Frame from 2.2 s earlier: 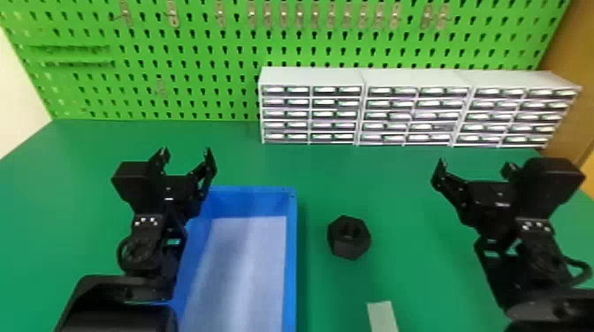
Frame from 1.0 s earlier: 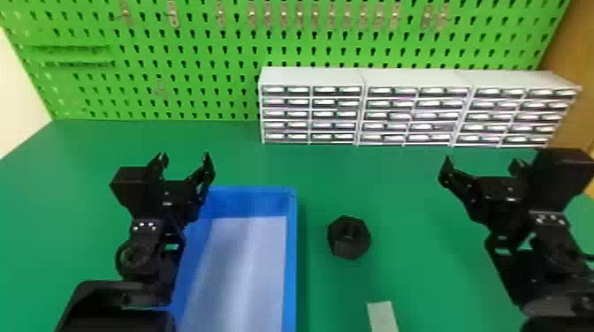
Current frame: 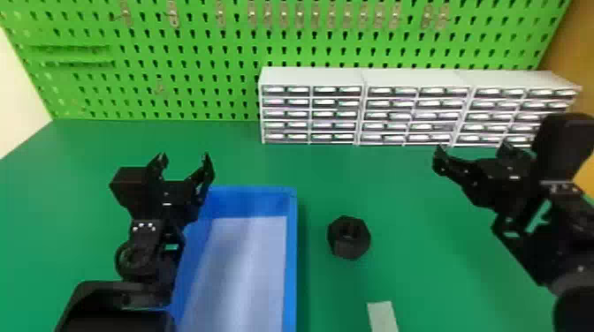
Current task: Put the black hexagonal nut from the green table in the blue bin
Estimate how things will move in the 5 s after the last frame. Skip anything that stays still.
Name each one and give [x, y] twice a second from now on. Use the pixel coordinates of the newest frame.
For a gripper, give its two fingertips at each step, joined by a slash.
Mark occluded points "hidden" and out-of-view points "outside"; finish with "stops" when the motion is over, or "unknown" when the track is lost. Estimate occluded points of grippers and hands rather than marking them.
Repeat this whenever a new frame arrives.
robot's right gripper: [437, 145]/[494, 144] [422, 152]/[474, 143] [411, 168]/[457, 152] [407, 183]/[449, 165] [405, 200]/[444, 182] [395, 215]/[430, 196] [388, 223]/[422, 203] [386, 225]/[420, 205] [378, 225]/[411, 205] [368, 227]/[400, 206] [358, 229]/[388, 207]

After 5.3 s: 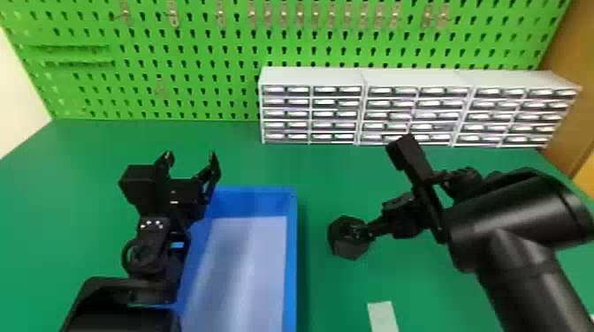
black hexagonal nut: [349, 237] [349, 237] [349, 237] [349, 237] [349, 237] [350, 237] [355, 239] [355, 241] [356, 242] [361, 234] [366, 210]
robot's right gripper: [351, 230]/[380, 209] [349, 232]/[376, 211] [341, 244]/[368, 222] [334, 244]/[359, 221] [323, 251]/[347, 226] [323, 256]/[347, 232] [326, 259]/[350, 236] [334, 256]/[343, 247] [339, 255]/[345, 249] [346, 240]/[352, 235] [351, 217]/[357, 212]

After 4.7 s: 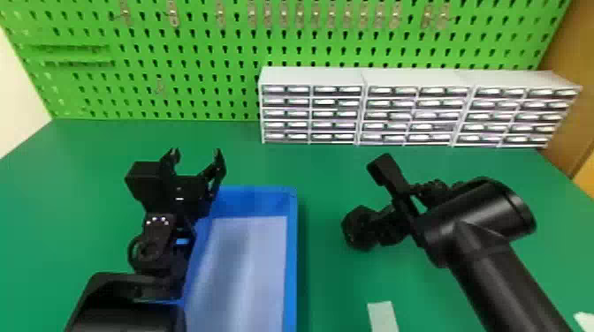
black hexagonal nut: [363, 228] [371, 196] [383, 161] [393, 153] [402, 144] [412, 135] [358, 151] [302, 171] [272, 185] [255, 200] [242, 227]
robot's left gripper: [183, 149]/[220, 150] [183, 150]/[220, 151] [184, 150]/[221, 152] [184, 152]/[221, 153] [184, 153]/[221, 154] [185, 154]/[221, 155] [183, 154]/[220, 155] [180, 150]/[217, 151] [172, 144]/[209, 145] [167, 144]/[205, 145] [166, 143]/[204, 144]
robot's right gripper: [348, 234]/[354, 229] [356, 200]/[363, 195] [365, 165]/[373, 161] [382, 132]/[391, 129] [402, 120]/[413, 119] [384, 133]/[395, 132] [332, 150]/[343, 148] [275, 178]/[285, 174] [249, 192]/[259, 187] [234, 207]/[243, 202] [225, 216]/[247, 204]

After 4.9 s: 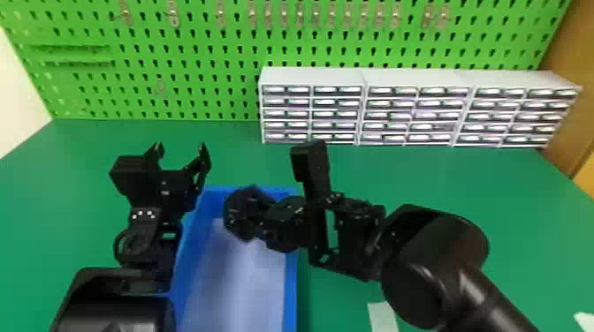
black hexagonal nut: [249, 212] [213, 284] [221, 291] stops
robot's left gripper: [167, 143]/[204, 144] [167, 143]/[204, 144] [166, 143]/[203, 144] [168, 145]/[205, 146] [170, 148]/[207, 149] [172, 150]/[209, 151] [173, 153]/[210, 153] [175, 158]/[212, 158] [179, 163]/[215, 164] stops
robot's right gripper: [227, 213]/[243, 204] [223, 223]/[262, 200] [227, 221]/[266, 198] [268, 176]/[308, 161] [317, 145]/[358, 137] [374, 128]/[420, 128] [407, 138]/[456, 142] [403, 170]/[453, 171] [397, 184]/[448, 185] stops

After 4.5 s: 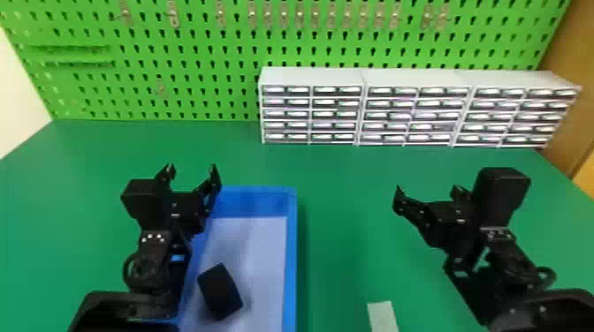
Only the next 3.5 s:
robot's left gripper: [179, 165]/[216, 166] [177, 167]/[214, 167] [176, 173]/[213, 173] [173, 183]/[211, 183] [157, 180]/[197, 180] stops
robot's right gripper: [398, 185]/[449, 185] [399, 185]/[450, 185] [403, 185]/[455, 185] [412, 189]/[465, 189] [418, 193]/[472, 193] [423, 193]/[478, 194] [424, 195]/[479, 195] unknown

